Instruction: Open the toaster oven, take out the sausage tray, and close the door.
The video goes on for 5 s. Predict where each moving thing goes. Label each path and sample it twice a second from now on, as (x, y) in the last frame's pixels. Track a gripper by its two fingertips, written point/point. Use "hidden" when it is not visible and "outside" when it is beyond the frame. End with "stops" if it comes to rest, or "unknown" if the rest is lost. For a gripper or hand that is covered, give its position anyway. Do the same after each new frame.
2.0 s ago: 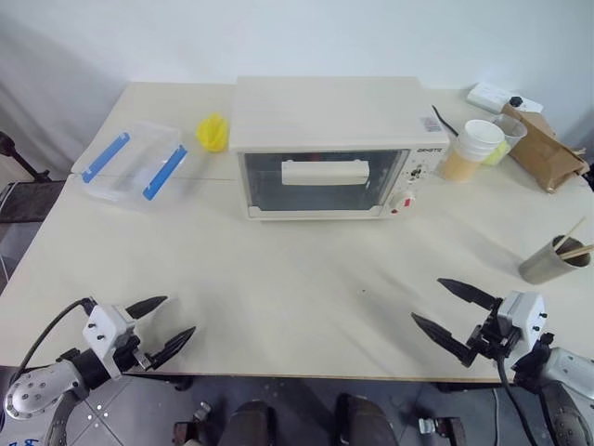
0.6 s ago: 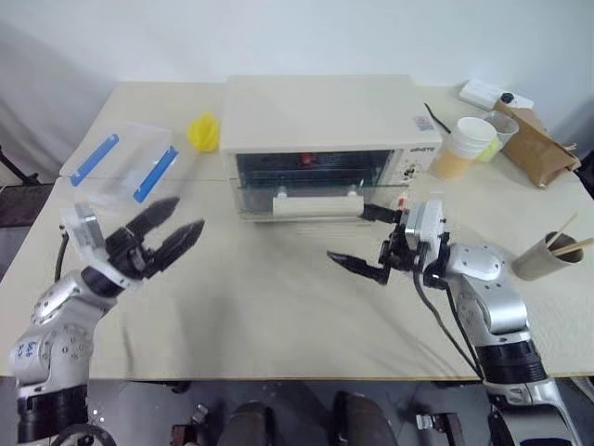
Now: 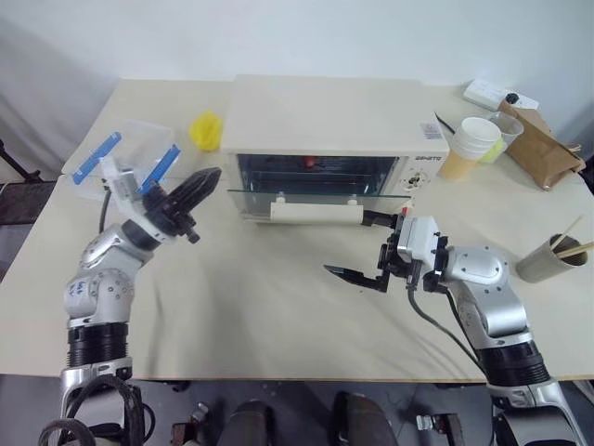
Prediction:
glass toaster oven door with white handle: (317, 204) (323, 213) (319, 238) (314, 256) (309, 255) (304, 256) (304, 256) (304, 256) (304, 256) (303, 253) (315, 253)
ridged metal baking tray: (315, 153) (319, 154) (319, 154) (319, 154) (314, 153) (306, 153) (306, 153) (306, 153) (307, 158) (307, 186) (319, 210)
red sausage: (309, 151) (314, 152) (314, 152) (314, 152) (308, 151) (302, 151) (302, 151) (302, 151) (302, 156) (303, 183) (315, 207)
left gripper: (219, 168)/(221, 172) (251, 186)/(252, 190) (276, 218)/(277, 222) (276, 253)/(276, 256) (256, 235)/(268, 254) (243, 232)/(258, 253) (241, 217)/(256, 240) (238, 175)/(254, 198) (233, 165)/(247, 183) (237, 165)/(250, 182) (237, 180)/(248, 197)
right gripper: (345, 213)/(323, 266) (352, 226)/(329, 278) (434, 267)/(408, 308) (430, 192)/(390, 239) (342, 171)/(321, 214) (338, 158)/(340, 170) (330, 163)/(331, 171) (328, 166)/(329, 171) (328, 173)/(329, 177) (329, 209)/(331, 213) (344, 235)/(347, 241)

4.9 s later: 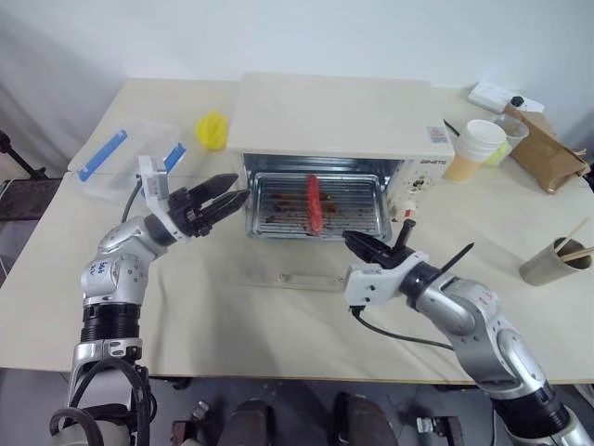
glass toaster oven door with white handle: (315, 253) (315, 253) (315, 253) (312, 252) (309, 252) (309, 252) (309, 252) (309, 252) (311, 236) (314, 206) (321, 189)
ridged metal baking tray: (317, 206) (324, 223) (324, 227) (313, 231) (305, 231) (278, 245) (180, 282) (123, 266) (133, 255) (169, 262) (239, 280)
red sausage: (314, 203) (319, 221) (317, 224) (313, 227) (305, 229) (277, 244) (183, 279) (128, 268) (137, 256) (171, 263) (234, 281)
left gripper: (239, 175)/(250, 191) (233, 199)/(240, 218) (243, 217)/(242, 224) (267, 229)/(261, 235) (265, 240)/(262, 243) (239, 255)/(238, 257) (154, 304)/(152, 308) (117, 295)/(118, 299) (125, 284)/(126, 288) (155, 287)/(155, 291) (210, 296)/(208, 300)
right gripper: (343, 232)/(345, 238) (352, 247)/(355, 253) (353, 249)/(356, 255) (345, 252)/(347, 258) (342, 251)/(345, 266) (368, 256)/(360, 295) (432, 253)/(420, 269) (404, 275)/(404, 278) (385, 255)/(385, 258) (397, 226)/(393, 241) (429, 248)/(413, 293)

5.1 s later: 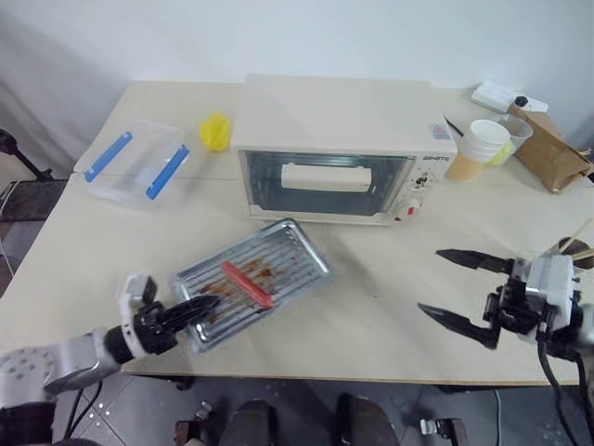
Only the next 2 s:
glass toaster oven door with white handle: (322, 186) (331, 186) (340, 186) (331, 185) (320, 184)
ridged metal baking tray: (252, 283) (301, 286) (340, 292) (332, 286) (324, 283)
red sausage: (247, 284) (293, 289) (330, 295) (324, 289) (316, 286)
left gripper: (221, 298)/(219, 302) (266, 293)/(264, 296) (303, 290)/(301, 293) (290, 286)/(285, 289) (273, 285)/(265, 290)
right gripper: (435, 252)/(418, 304) (465, 280)/(443, 330) (485, 294)/(459, 342) (478, 291)/(453, 339) (470, 288)/(445, 337)

